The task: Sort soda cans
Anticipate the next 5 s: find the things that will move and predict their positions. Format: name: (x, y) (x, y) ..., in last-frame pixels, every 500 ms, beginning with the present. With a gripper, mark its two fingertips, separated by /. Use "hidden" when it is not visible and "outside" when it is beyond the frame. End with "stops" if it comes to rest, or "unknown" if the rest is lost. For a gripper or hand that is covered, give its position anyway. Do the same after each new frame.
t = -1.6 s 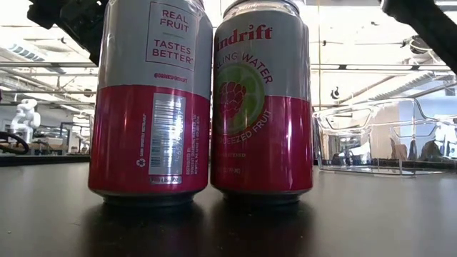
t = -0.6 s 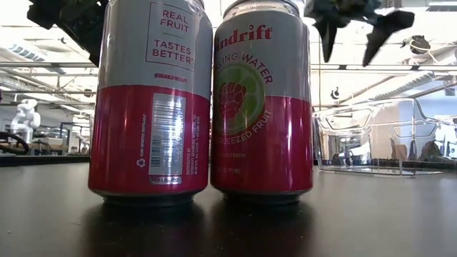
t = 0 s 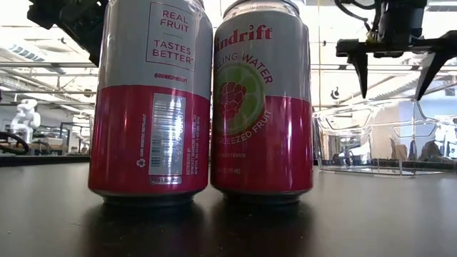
clear plastic bin: (377, 138) (377, 138) (376, 138) (363, 138) (329, 139) (306, 139) (289, 140) (285, 140) (280, 140) stops
robot's left gripper: (162, 94)/(151, 73) (163, 95)/(154, 75) (158, 104)/(150, 87) (171, 90)/(166, 70) (176, 83)/(174, 62) (177, 82)/(177, 63) (181, 76)/(183, 56) (181, 77)/(183, 56) (181, 76)/(179, 55) (181, 76)/(179, 55) (174, 86)/(171, 67)
robot's right gripper: (366, 99)/(417, 101) (390, 101)/(453, 98) (393, 140)/(449, 142) (391, 147)/(393, 147) (363, 147)/(363, 147) (343, 154)/(343, 154) (317, 144)/(317, 144) (319, 148)/(319, 148) (312, 147)/(317, 147) (313, 126)/(324, 127) (332, 72)/(346, 75)

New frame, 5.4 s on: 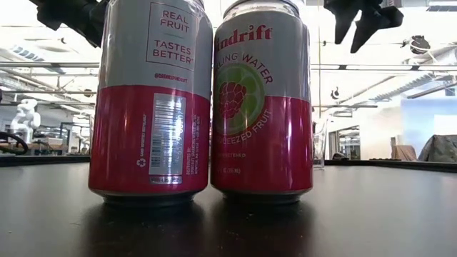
robot's right gripper: (336, 45)/(350, 54) (333, 47)/(345, 55) (333, 46)/(346, 55) (323, 43)/(346, 57) (310, 26)/(333, 50) (293, 18)/(314, 44) (294, 16)/(315, 44) outside/(344, 19) outside/(449, 15) outside outside

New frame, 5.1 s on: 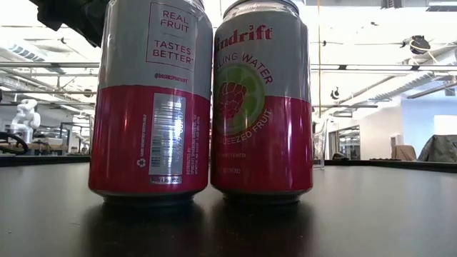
red and blue soda can: hidden hidden hidden (367, 43) (330, 44) hidden hidden hidden hidden hidden hidden
robot's right gripper: outside outside outside outside (305, 13)/(332, 36) (280, 46)/(299, 57) (265, 96)/(281, 100) (259, 125)/(275, 127) (255, 133)/(271, 136) stops

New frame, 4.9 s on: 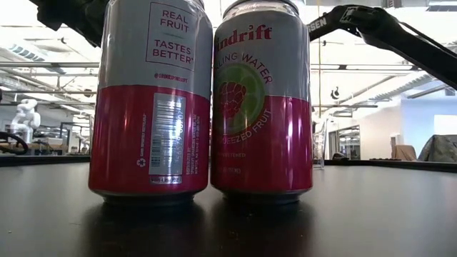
robot's right gripper: (256, 134)/(274, 136) (260, 122)/(279, 126) (279, 50)/(300, 60) outside outside outside outside outside outside outside (339, 4)/(381, 16)

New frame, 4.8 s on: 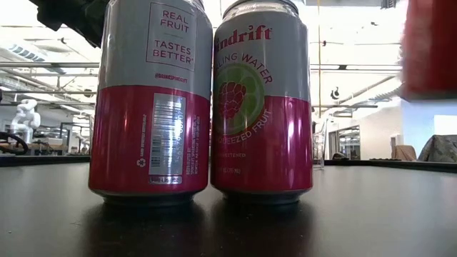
red and blue soda can: (441, 32) (310, 49) (297, 81) hidden hidden hidden hidden hidden hidden hidden hidden
robot's left gripper: (175, 84)/(170, 63) (175, 83)/(170, 62) (175, 83)/(170, 62) (175, 83)/(170, 62) (175, 83)/(171, 63) (176, 83)/(171, 63) (176, 83)/(171, 63) (175, 84)/(172, 60) (176, 81)/(175, 51) (181, 66)/(175, 26) (197, 34)/outside
robot's right gripper: outside (296, 38)/(323, 45) (289, 81)/(307, 83) (289, 121)/(304, 121) (285, 135)/(300, 136) (283, 137)/(299, 137) (286, 133)/(301, 132) (286, 98)/(302, 100) (297, 12)/(316, 23) outside/(312, 32) outside/(378, 51)

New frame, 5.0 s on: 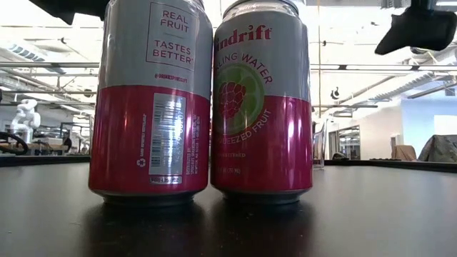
robot's left gripper: (197, 34)/outside (198, 37)/outside (192, 55)/(198, 12) (186, 52)/(191, 7) (175, 11)/outside outside (191, 34)/outside (180, 67)/outside (161, 80)/(159, 25) (163, 79)/(162, 27) (156, 77)/(151, 29)
robot's right gripper: outside/(378, 51) outside/(398, 35) outside/(376, 24) outside/(370, 23) outside/(369, 23) outside/(392, 22) outside/(423, 9) outside/(425, 7) outside/(424, 8) outside/(425, 24) outside/(430, 49)

